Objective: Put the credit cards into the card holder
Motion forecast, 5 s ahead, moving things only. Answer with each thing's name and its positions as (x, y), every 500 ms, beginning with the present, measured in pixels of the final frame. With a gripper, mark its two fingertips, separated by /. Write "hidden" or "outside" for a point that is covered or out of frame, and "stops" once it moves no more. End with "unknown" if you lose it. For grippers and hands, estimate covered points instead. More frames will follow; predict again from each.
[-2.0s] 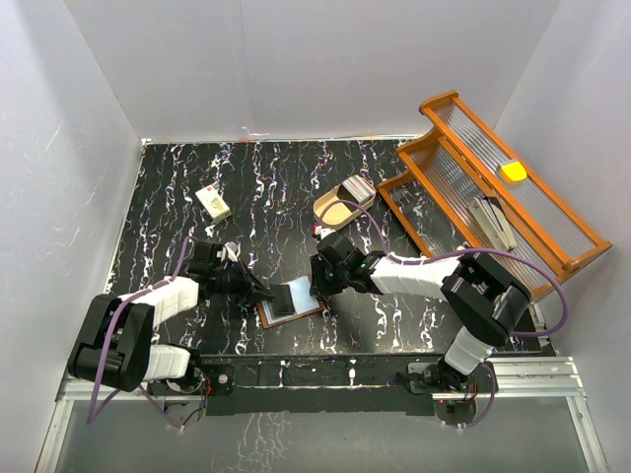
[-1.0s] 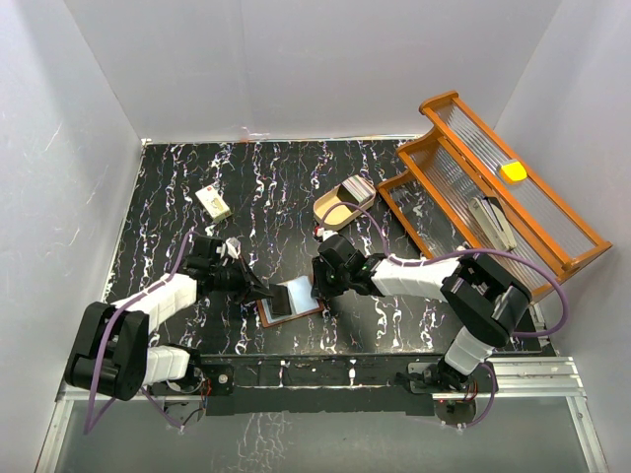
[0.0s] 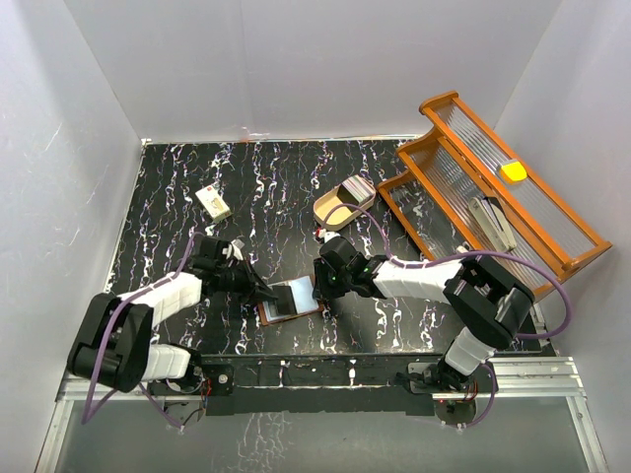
black credit card: (283, 301) (283, 299) (284, 298) (283, 296) (283, 295) (285, 296) (287, 295) (292, 293) stops
robot's left gripper: (276, 297)/(276, 296) (274, 294)/(274, 294) (276, 294)/(277, 294) (275, 296)/(276, 296) (277, 290)/(278, 289) (277, 294)/(278, 294) (280, 292)/(281, 291) (285, 289)/(286, 289) (282, 291)/(290, 285) (279, 291)/(291, 282) (290, 294)/(301, 286)

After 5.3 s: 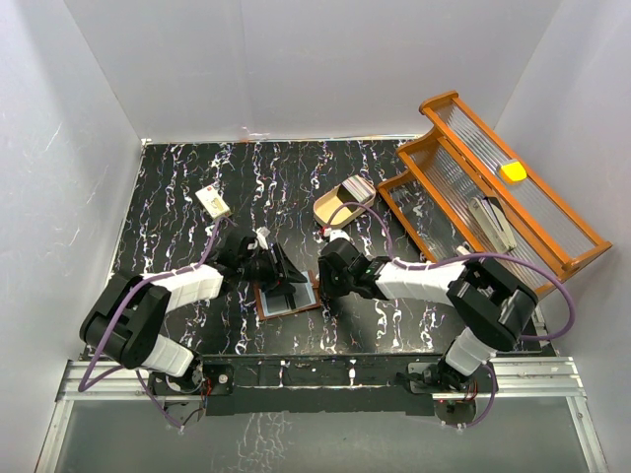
robot's left gripper: (296, 289)/(306, 280) (285, 292)/(299, 282) (290, 289)/(304, 279) (288, 287)/(302, 276) (261, 281)/(275, 268) (258, 285)/(270, 270) (258, 289)/(270, 273) (256, 293)/(269, 277) (259, 290)/(271, 275) (267, 282)/(275, 267) (269, 288)/(278, 273)
robot's right gripper: (320, 291)/(325, 290) (323, 289)/(328, 287) (319, 291)/(324, 290) (323, 290)/(330, 289) (303, 280)/(311, 279) (278, 290)/(285, 288) (281, 293)/(283, 293) stops

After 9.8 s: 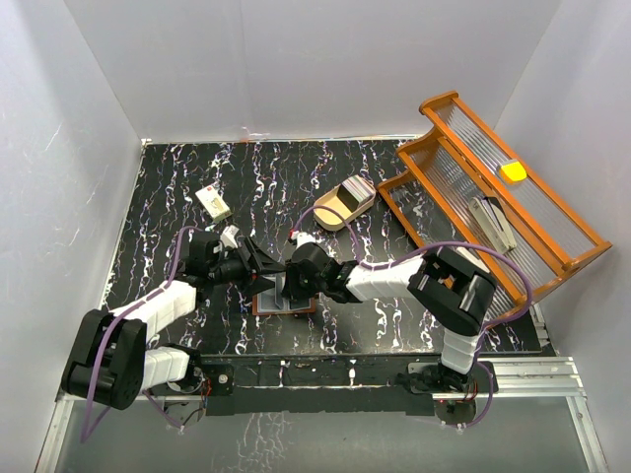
brown card holder: (284, 295) (286, 295) (288, 295) (289, 296) (290, 296) (290, 297) (291, 297) (293, 297) stops
robot's left gripper: (276, 283)/(286, 268) (279, 285)/(289, 270) (282, 284)/(292, 269) (288, 283)/(297, 268) (292, 285)/(302, 269) (284, 282)/(298, 268) (261, 295)/(280, 284) (258, 293)/(278, 284) (266, 299)/(284, 290) stops
robot's right gripper: (283, 293)/(286, 292) (286, 294)/(290, 293) (289, 295)/(293, 294) (293, 293)/(296, 292) (299, 285)/(304, 285) (320, 265)/(331, 264) (325, 208)/(346, 203) (330, 197)/(352, 187) (344, 195)/(364, 183) stops

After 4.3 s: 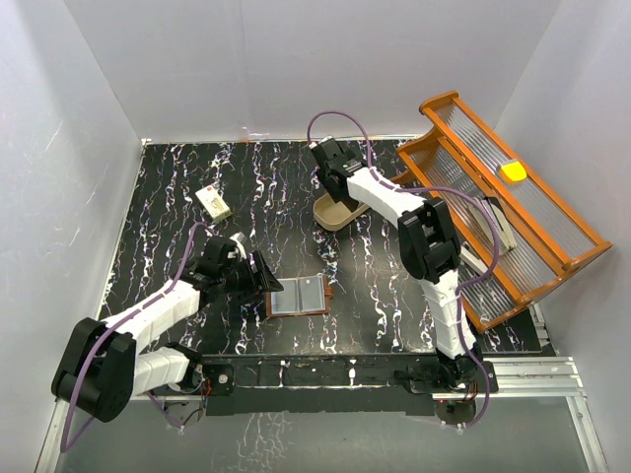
black credit card: (347, 196) (348, 196) (348, 195) (349, 195) (349, 195) (349, 195) hidden hidden hidden (319, 244) (314, 261)
robot's right gripper: (347, 193)/(364, 181) (347, 194)/(364, 182) (350, 195)/(364, 185) (353, 192)/(361, 187) (354, 192)/(360, 187) (355, 191)/(360, 188) (355, 191)/(360, 187) (351, 188)/(353, 186) (338, 199)/(340, 198) (325, 234)/(327, 233) (308, 272)/(310, 272)

